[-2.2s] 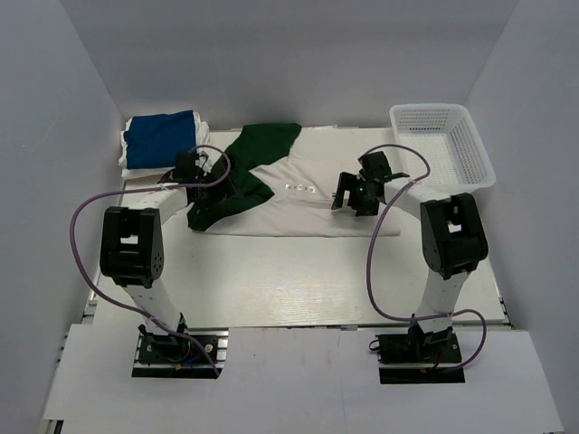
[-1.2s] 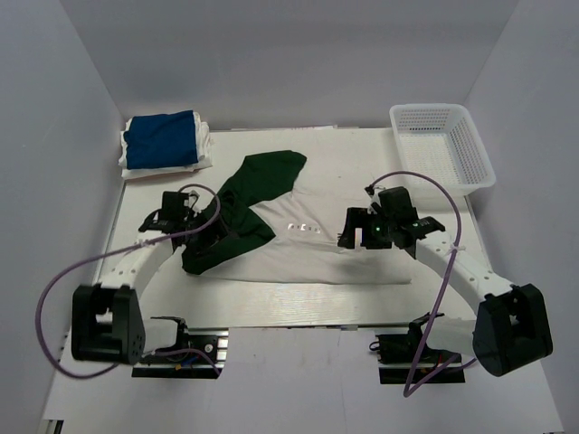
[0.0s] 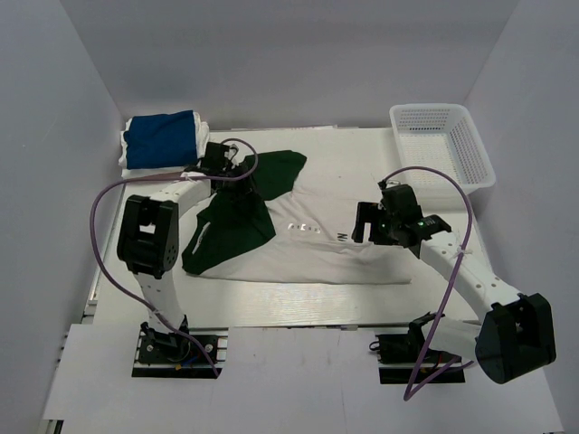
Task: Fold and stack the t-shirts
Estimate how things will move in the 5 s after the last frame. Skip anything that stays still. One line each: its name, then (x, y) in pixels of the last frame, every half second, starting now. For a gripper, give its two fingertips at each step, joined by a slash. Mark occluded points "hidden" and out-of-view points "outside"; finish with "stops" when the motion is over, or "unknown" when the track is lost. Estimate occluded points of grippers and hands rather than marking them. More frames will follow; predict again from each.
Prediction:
white and green t-shirt: (291, 231) (291, 231) (291, 231) (291, 231) (291, 231) (291, 231) (291, 231) (287, 237) (282, 244) stops
robot's left gripper: (252, 201)/(264, 195) (264, 192)/(279, 185) (284, 194)/(296, 189) (281, 175)/(299, 171) (253, 215)/(276, 210) (269, 212)/(290, 206) (243, 217)/(268, 210) (221, 258)/(245, 244) (210, 293)/(234, 274) (230, 167)/(258, 164) (250, 161)/(270, 172)
robot's right gripper: (353, 235)/(381, 237) (358, 234)/(386, 236) (359, 235)/(387, 237) (355, 235)/(382, 235) (351, 240)/(378, 240) (353, 239)/(380, 239) (352, 245)/(378, 245) (347, 261)/(372, 259) (340, 278)/(364, 274) (339, 208)/(366, 205) (351, 210)/(379, 208)

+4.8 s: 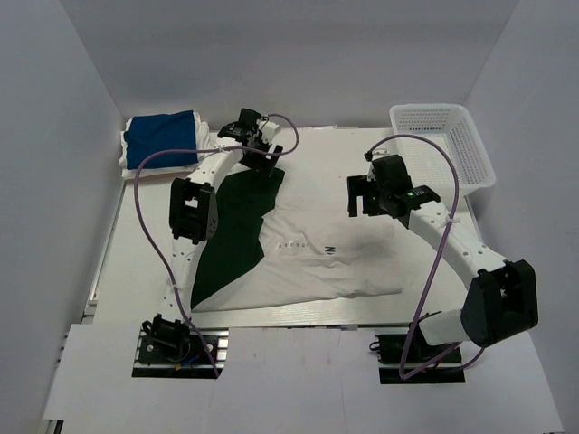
robot's left gripper: (249, 164)/(271, 174) (252, 159)/(269, 169) (264, 168)/(264, 168) (259, 168)/(259, 168) (258, 166)/(258, 166) (258, 169)/(258, 169) (248, 176)/(248, 176) stops
robot's right gripper: (349, 208)/(377, 205) (352, 214)/(379, 211) (356, 210)/(384, 212) (357, 209)/(384, 215) (362, 207)/(387, 214) (362, 204)/(381, 211) (373, 213)/(373, 213) (363, 203)/(375, 206) (365, 216)/(382, 216) (359, 212)/(378, 208) (364, 210)/(364, 210)

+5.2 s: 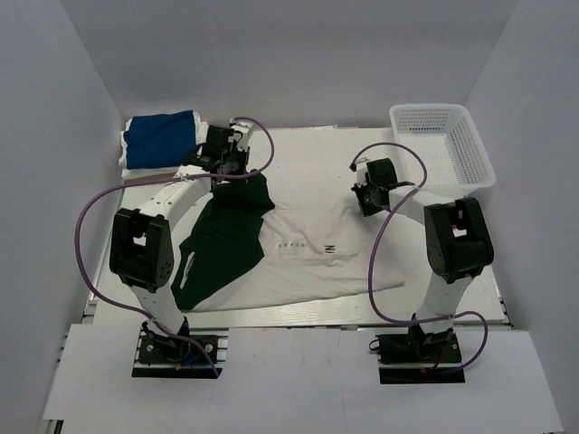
white and green t-shirt: (281, 249) (283, 254) (284, 262) (284, 267) stops
robot's left gripper: (246, 176)/(246, 176) (236, 202)/(236, 202) (236, 253)/(236, 253) (235, 286)/(238, 285) (220, 266)/(246, 259) (214, 279)/(241, 269) (208, 298)/(237, 287) (202, 309)/(229, 297) (206, 330)/(228, 317) (220, 318)/(220, 318) (222, 271)/(222, 271)
robot's right gripper: (363, 210)/(363, 210) (369, 202)/(369, 202) (371, 214)/(371, 214) (376, 233)/(384, 232) (375, 229)/(403, 237) (345, 230)/(372, 228) (375, 284)/(405, 292) (355, 223)/(385, 226) (352, 222)/(381, 223) stops

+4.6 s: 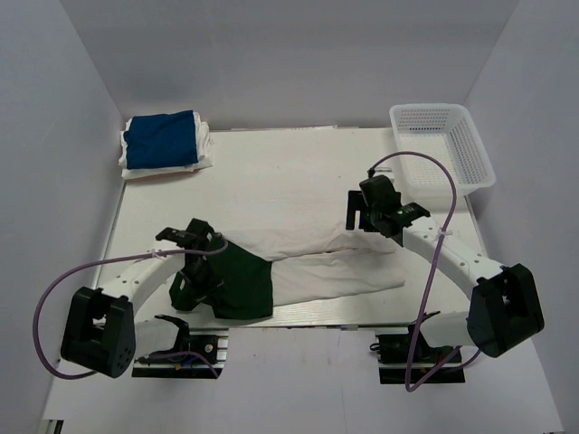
white and green t-shirt: (284, 269) (284, 268) (284, 267) (285, 266) (286, 264) (287, 262) stops
robot's left gripper: (220, 306)/(220, 306) (212, 267)/(212, 267) (183, 299)/(212, 287) (207, 258)/(235, 245) (213, 278)/(240, 266) stops
robot's right gripper: (352, 221)/(381, 222) (352, 222)/(381, 223) (353, 223)/(382, 222) (350, 226)/(378, 226) (346, 218)/(368, 218) (363, 200)/(363, 200) (374, 190)/(396, 193) (385, 234)/(404, 242) (387, 213)/(387, 213) (394, 186)/(394, 186) (389, 194)/(389, 194)

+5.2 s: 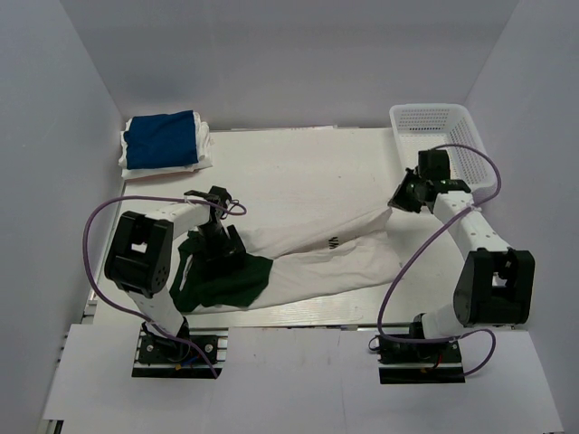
white and green t-shirt: (289, 261) (282, 267) (278, 265) (278, 263) (301, 239) (325, 215) stops
robot's left gripper: (212, 277)/(239, 266) (207, 279)/(235, 267) (200, 255)/(227, 244) (206, 275)/(231, 259) (260, 169)/(282, 159) (311, 146)/(327, 136) (305, 133)/(324, 125) (285, 195)/(307, 192) (272, 293)/(298, 291) (287, 298)/(307, 298) (300, 296)/(300, 296)
robot's right gripper: (391, 203)/(391, 203) (396, 250)/(399, 252) (390, 215)/(414, 227) (340, 241)/(363, 244) (322, 280)/(344, 272) (310, 292)/(324, 279) (310, 256)/(330, 243) (346, 281)/(373, 282) (354, 293)/(362, 294) (353, 297)/(353, 297) (352, 295)/(352, 295)

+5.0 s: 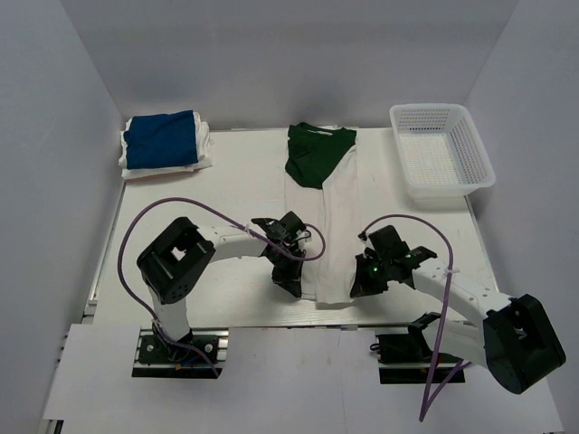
white and green t-shirt: (323, 214) (322, 191) (321, 184) (320, 181) (320, 180) (320, 180) (320, 180) (320, 181) (322, 200) (319, 203) (321, 194)
robot's left gripper: (300, 295)/(300, 295) (309, 252)/(309, 252) (304, 204)/(304, 204) (298, 195)/(298, 195) (283, 180)/(307, 174) (263, 217)/(288, 211) (273, 231)/(290, 227) (288, 231)/(288, 231) (282, 231)/(282, 231) (284, 202)/(284, 202) (291, 166)/(291, 166)
robot's right gripper: (351, 294)/(351, 294) (354, 244)/(354, 244) (353, 206)/(353, 206) (349, 191)/(349, 191) (332, 178)/(358, 177) (329, 206)/(354, 204) (341, 238)/(362, 237) (347, 228)/(347, 228) (351, 235)/(351, 235) (352, 222)/(352, 222) (354, 185)/(354, 185)

